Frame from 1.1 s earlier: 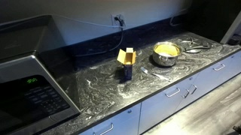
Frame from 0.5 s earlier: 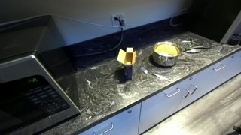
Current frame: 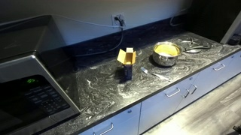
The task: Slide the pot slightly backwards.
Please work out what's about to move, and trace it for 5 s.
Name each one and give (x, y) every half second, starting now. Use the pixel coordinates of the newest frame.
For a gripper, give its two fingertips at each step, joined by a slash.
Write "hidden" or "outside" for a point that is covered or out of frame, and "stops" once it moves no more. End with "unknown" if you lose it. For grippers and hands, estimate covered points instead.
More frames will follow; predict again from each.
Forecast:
steel pot with black handle: (169, 53) (169, 53) (169, 53) (169, 53) (169, 53) (169, 53) (169, 53) (169, 53) (167, 53) (164, 52) (164, 53)
gripper: outside outside/(224, 43) (231, 30)/(208, 33) (220, 31)/(200, 34) (204, 36)/(188, 37) (189, 41)/(178, 42) (183, 42)/(173, 44) (178, 45)/(173, 46) (173, 48)/(172, 48) (173, 48)/(172, 48) (175, 50)/(174, 50)

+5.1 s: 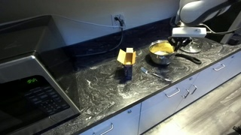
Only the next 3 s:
steel pot with black handle: (164, 53) (169, 54) (173, 56) stops
gripper: (176, 50)/(175, 50) (181, 53)/(180, 52) (185, 54)/(184, 54) (188, 57)/(184, 56) (197, 49)/(184, 47) (217, 32)/(197, 32) (228, 24)/(206, 25)

